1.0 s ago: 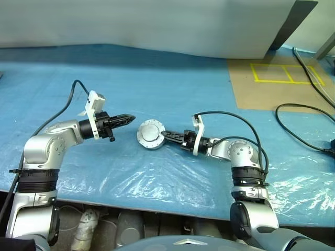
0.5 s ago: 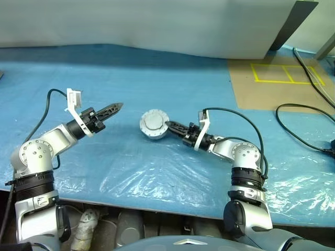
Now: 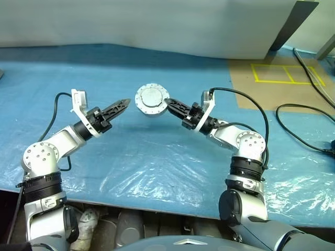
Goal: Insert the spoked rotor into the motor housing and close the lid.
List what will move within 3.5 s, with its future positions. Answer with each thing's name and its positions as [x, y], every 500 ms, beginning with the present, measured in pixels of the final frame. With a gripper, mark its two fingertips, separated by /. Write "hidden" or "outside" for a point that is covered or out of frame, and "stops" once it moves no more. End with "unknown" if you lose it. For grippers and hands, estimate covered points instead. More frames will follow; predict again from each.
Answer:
round silver motor housing: [152, 99] [149, 98] [147, 99] [147, 99] [138, 101] [99, 102] [98, 106] [97, 109]
left gripper: [131, 99]/[128, 104] [144, 96]/[141, 101] [157, 95]/[155, 103] [157, 93]/[155, 100] [147, 94]/[145, 101] [102, 96]/[101, 102] [79, 103]/[79, 108] [57, 106]/[58, 111]
right gripper: [164, 99]/[166, 105] [162, 97]/[164, 102] [160, 98]/[162, 103] [160, 97]/[162, 103] [159, 94]/[163, 103] [159, 94]/[162, 102] [157, 96]/[160, 104] [157, 97]/[160, 105]

